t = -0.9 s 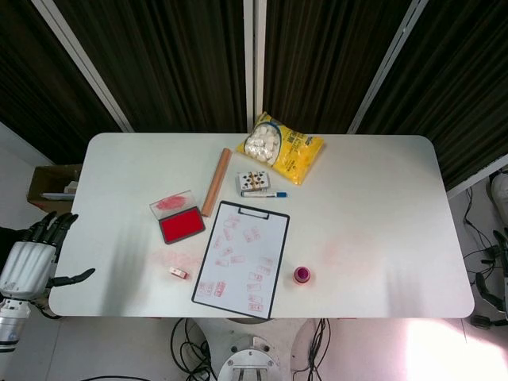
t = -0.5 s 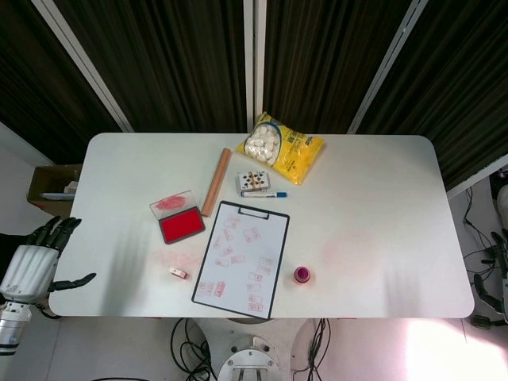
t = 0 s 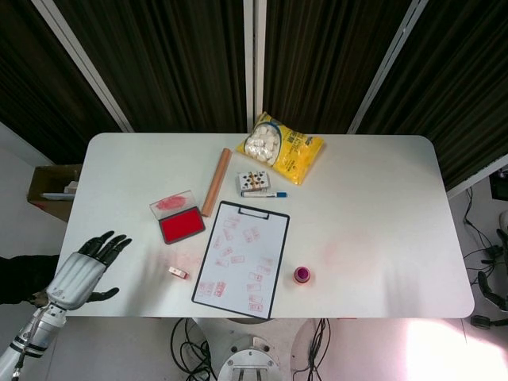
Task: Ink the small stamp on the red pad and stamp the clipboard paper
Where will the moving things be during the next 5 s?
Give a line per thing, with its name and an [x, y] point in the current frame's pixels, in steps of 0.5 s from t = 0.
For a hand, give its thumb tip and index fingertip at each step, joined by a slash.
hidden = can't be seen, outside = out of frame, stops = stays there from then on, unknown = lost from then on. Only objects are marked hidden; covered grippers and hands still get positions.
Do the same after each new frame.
small white stamp: [179, 273] [179, 273] [179, 273] [179, 273] [179, 273] [178, 272] [175, 271] [177, 252] [176, 229] [177, 225] [177, 224]
left robot hand: [118, 290]/[131, 240] [152, 289]/[169, 255] [171, 283]/[184, 264] [175, 280]/[185, 266] [176, 278]/[183, 268] [177, 277]/[182, 268] [177, 276]/[180, 268] [179, 256]/[181, 247] [179, 233]/[175, 223] [180, 229]/[175, 220] [181, 228]/[176, 219]

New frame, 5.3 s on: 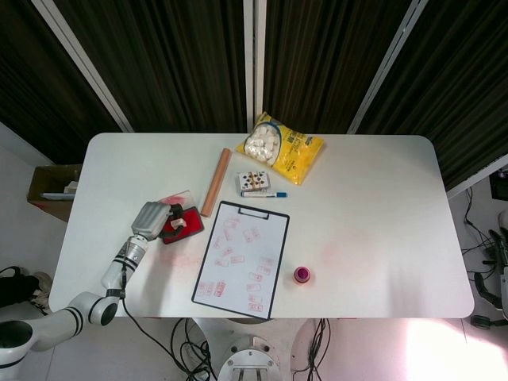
small white stamp: [178, 223] [185, 226] [217, 236] [242, 243] [241, 244] [239, 244] [239, 239] [201, 243] [170, 250] [167, 257] [166, 257]
left robot hand: [181, 227]/[176, 218] [188, 229]/[184, 221] [219, 240]/[215, 230] [244, 247]/[240, 237] [243, 248]/[240, 237] [241, 249]/[238, 239] [240, 245]/[237, 234] [203, 248]/[199, 238] [173, 255]/[168, 245] [169, 261]/[164, 251] [168, 262]/[165, 251]
right robot hand: [477, 274]/[491, 231] [479, 274]/[494, 231] [482, 275]/[498, 232] [490, 276]/[505, 236] [492, 277]/[506, 237] [492, 278]/[506, 237] [491, 277]/[506, 236] [483, 274]/[498, 233] stops

